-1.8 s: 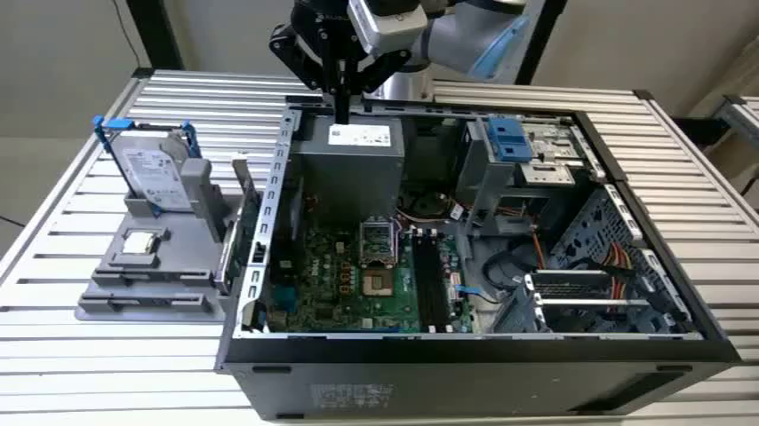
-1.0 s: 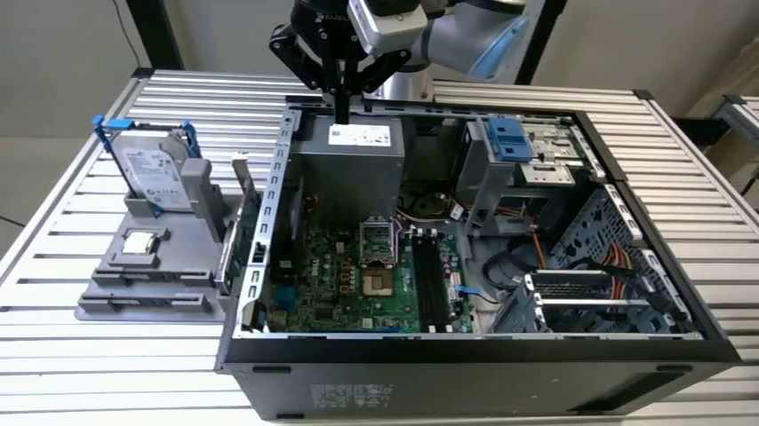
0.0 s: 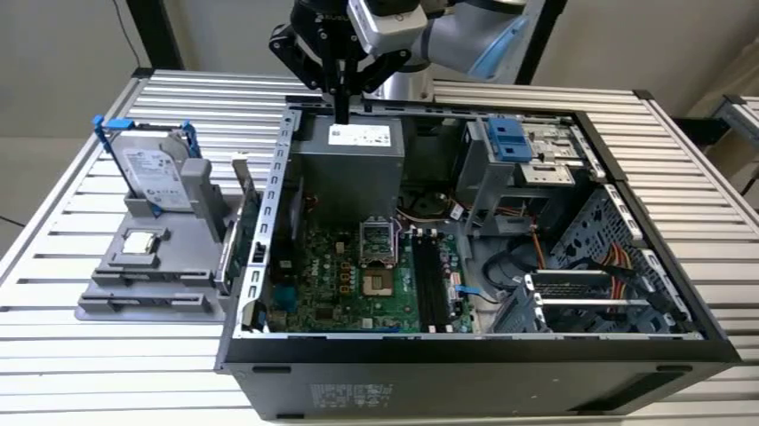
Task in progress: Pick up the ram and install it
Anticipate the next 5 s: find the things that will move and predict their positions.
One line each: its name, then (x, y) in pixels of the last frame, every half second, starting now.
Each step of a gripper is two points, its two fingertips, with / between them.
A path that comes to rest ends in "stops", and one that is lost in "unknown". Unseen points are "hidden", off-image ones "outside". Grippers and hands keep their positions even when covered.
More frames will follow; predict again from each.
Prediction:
gripper: (343, 119)/(343, 119) (343, 119)/(343, 119) (343, 119)/(343, 119) (337, 119)/(337, 119) (332, 119)/(332, 119) (327, 118)/(327, 118) (322, 118)/(322, 118) (315, 118)/(315, 118) (310, 117)/(310, 117) (303, 116)/(303, 116) (298, 115)/(298, 115)

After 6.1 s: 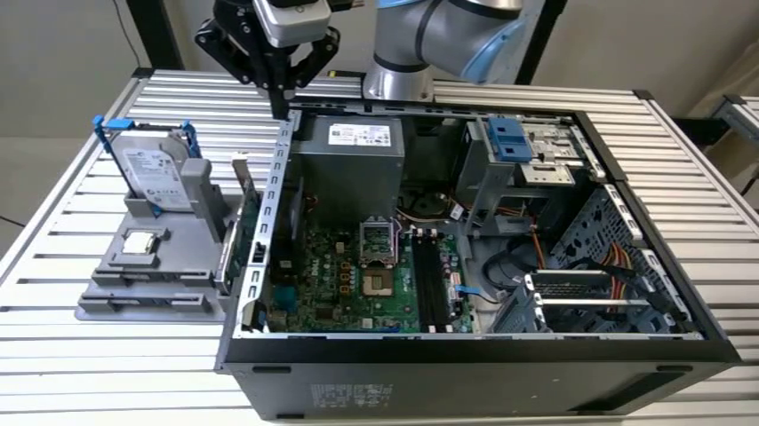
gripper: (284, 114)/(284, 114) (277, 114)/(277, 114) (269, 113)/(269, 113) (261, 113)/(261, 113) (250, 112)/(250, 112) (240, 112)/(240, 112) (229, 112)/(229, 112) (219, 111)/(219, 111) (213, 111)/(213, 111) (208, 110)/(208, 110) (202, 110)/(202, 110)

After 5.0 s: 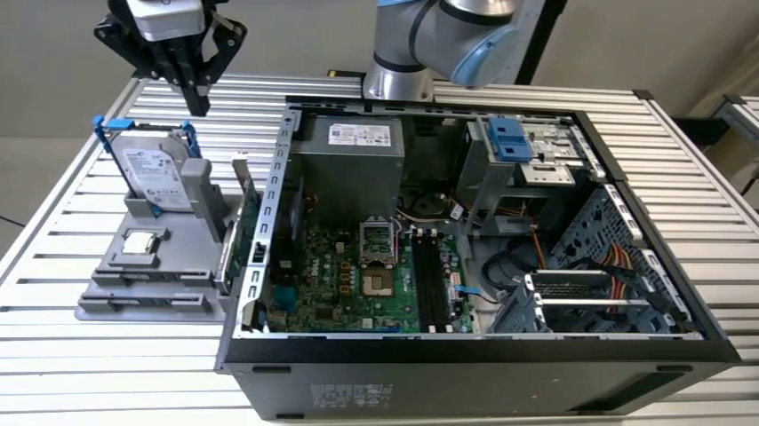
gripper: (202, 110)/(202, 110) (197, 110)/(197, 110) (191, 109)/(191, 109) (185, 109)/(185, 109) (178, 108)/(178, 108) (171, 108)/(171, 108) (164, 107)/(164, 107) (158, 107)/(158, 107) (153, 106)/(153, 106) (147, 106)/(147, 106) (142, 105)/(142, 105)

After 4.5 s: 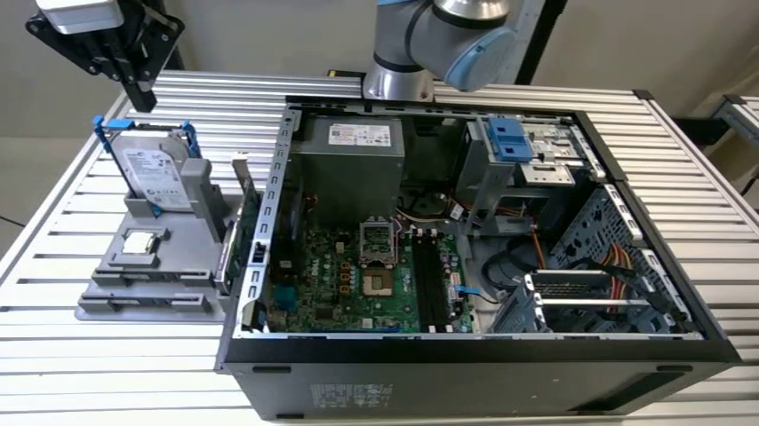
gripper: (147, 106)/(147, 106) (142, 105)/(142, 105) (136, 105)/(136, 105) (129, 104)/(129, 104) (128, 104)/(128, 104) (128, 104)/(128, 104) (128, 104)/(128, 104) (126, 107)/(126, 107) stops

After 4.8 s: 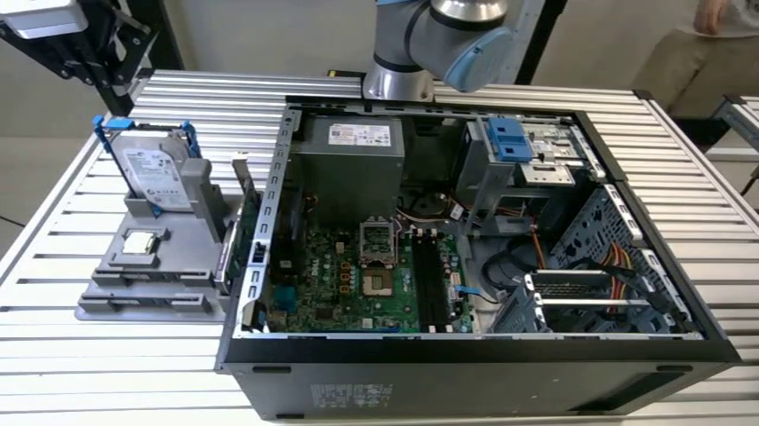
gripper: (124, 110)/(124, 110) (123, 111)/(123, 111) (123, 112)/(123, 112) (120, 113)/(120, 113) (118, 115)/(118, 115) (115, 118)/(115, 118) (113, 120)/(113, 120) (111, 122)/(111, 122) (109, 125)/(109, 125) stops

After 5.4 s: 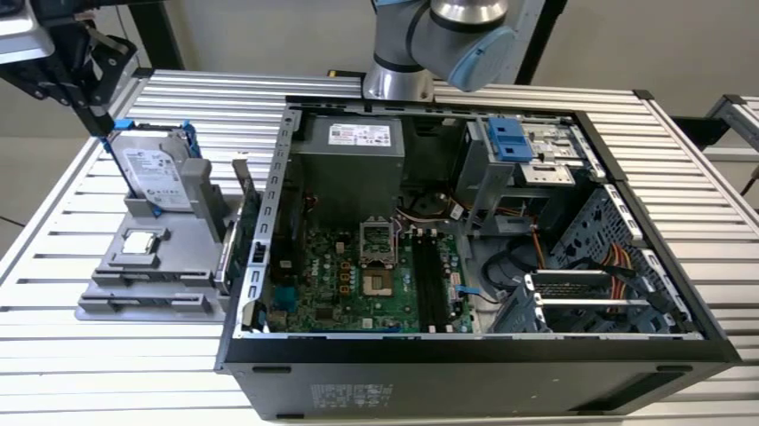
gripper: (104, 130)/(104, 130) (103, 131)/(103, 131) (102, 132)/(102, 132) (101, 133)/(101, 133) (100, 135)/(100, 135) (96, 140)/(96, 140) (92, 147)/(92, 147) (89, 152)/(89, 152) (86, 157)/(86, 157) (83, 162)/(83, 162) (81, 166)/(81, 166)

